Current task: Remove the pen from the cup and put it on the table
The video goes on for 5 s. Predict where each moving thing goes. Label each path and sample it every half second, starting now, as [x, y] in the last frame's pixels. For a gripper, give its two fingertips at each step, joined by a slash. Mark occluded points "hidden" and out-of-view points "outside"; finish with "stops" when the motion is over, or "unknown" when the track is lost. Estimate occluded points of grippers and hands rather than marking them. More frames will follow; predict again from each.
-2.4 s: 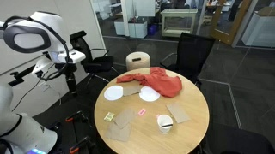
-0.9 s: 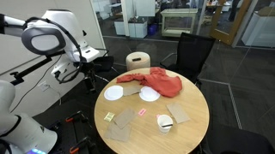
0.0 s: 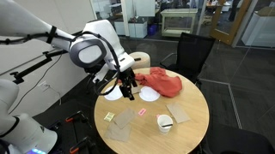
gripper: [133, 99]/[136, 87] [137, 101]/[140, 89] [140, 106]/[145, 94] [152, 112]/[159, 100] [160, 118]/[166, 106] [161, 124]/[168, 112] [162, 125]/[169, 113] [166, 127]/[172, 115] [168, 129]/[175, 117] [169, 130]/[175, 119] [172, 128]/[175, 123]

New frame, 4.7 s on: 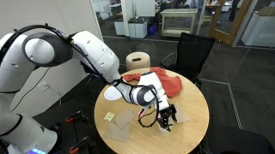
black pen: [167, 125] [167, 124] [168, 121] [171, 117] [170, 111] [159, 104] [146, 100] [138, 98] [130, 96] [127, 97] [125, 98]
gripper: [170, 130]/[175, 120] [173, 127]/[175, 124] [177, 125]/[177, 123] [181, 120]/[182, 119] [180, 110]/[181, 108] [168, 102]/[169, 101] [154, 99]/[154, 98] [145, 96]/[145, 95] [138, 93]/[139, 92] [133, 94]/[133, 93] [132, 95]/[132, 94]

